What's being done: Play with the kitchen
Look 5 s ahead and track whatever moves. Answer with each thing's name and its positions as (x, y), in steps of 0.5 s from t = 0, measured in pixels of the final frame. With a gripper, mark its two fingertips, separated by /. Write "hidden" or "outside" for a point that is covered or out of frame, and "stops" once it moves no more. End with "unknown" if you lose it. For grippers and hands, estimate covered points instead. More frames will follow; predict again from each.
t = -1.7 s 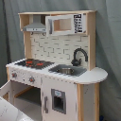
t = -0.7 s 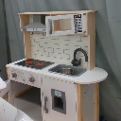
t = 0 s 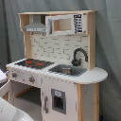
gripper: (0, 64)/(7, 71) outside/(6, 65) outside/(4, 61) outside/(2, 56) outside/(1, 52) outside/(1, 45) outside/(3, 39) outside/(5, 35) (3, 17)/(10, 31) (9, 17)/(16, 32) (16, 19)/(23, 33)

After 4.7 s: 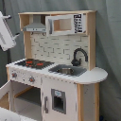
gripper: (12, 18)/(19, 32) (18, 19)/(25, 33) (24, 18)/(30, 33) (31, 19)/(36, 33) (38, 19)/(42, 34) (42, 20)/(45, 34) (44, 27)/(44, 27) (47, 28)/(47, 28) (54, 29)/(54, 29) (61, 29)/(61, 29) (65, 31)/(65, 31)

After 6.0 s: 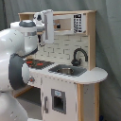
white toy microwave door: (66, 25) (65, 24) (66, 24) (66, 23) (67, 23) (68, 23) stops
gripper: (60, 27)/(60, 27) (58, 25)/(58, 25) (58, 25)/(58, 25) (56, 24)/(56, 24) (55, 23)/(55, 23) (56, 22)/(56, 22) (48, 19)/(48, 19) (43, 15)/(45, 26) (35, 19)/(38, 30) (25, 24)/(29, 36) (17, 33)/(21, 43)

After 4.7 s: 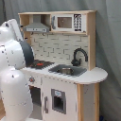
gripper: (22, 27)/(27, 38) (13, 36)/(18, 46) (4, 43)/(10, 53) outside/(2, 57) outside outside outside outside outside outside outside

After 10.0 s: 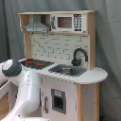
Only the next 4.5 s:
white toy oven door with window: (3, 104) (3, 104) (3, 104) (5, 105) (9, 107) (13, 107) (18, 107) (23, 105) (26, 103) (26, 102)
gripper: outside outside outside (1, 89)/(1, 101) (5, 89)/(6, 100) (11, 92)/(11, 103) (18, 92)/(18, 104) (26, 92)/(26, 104) (33, 93)/(33, 104) (23, 87)/(23, 98)

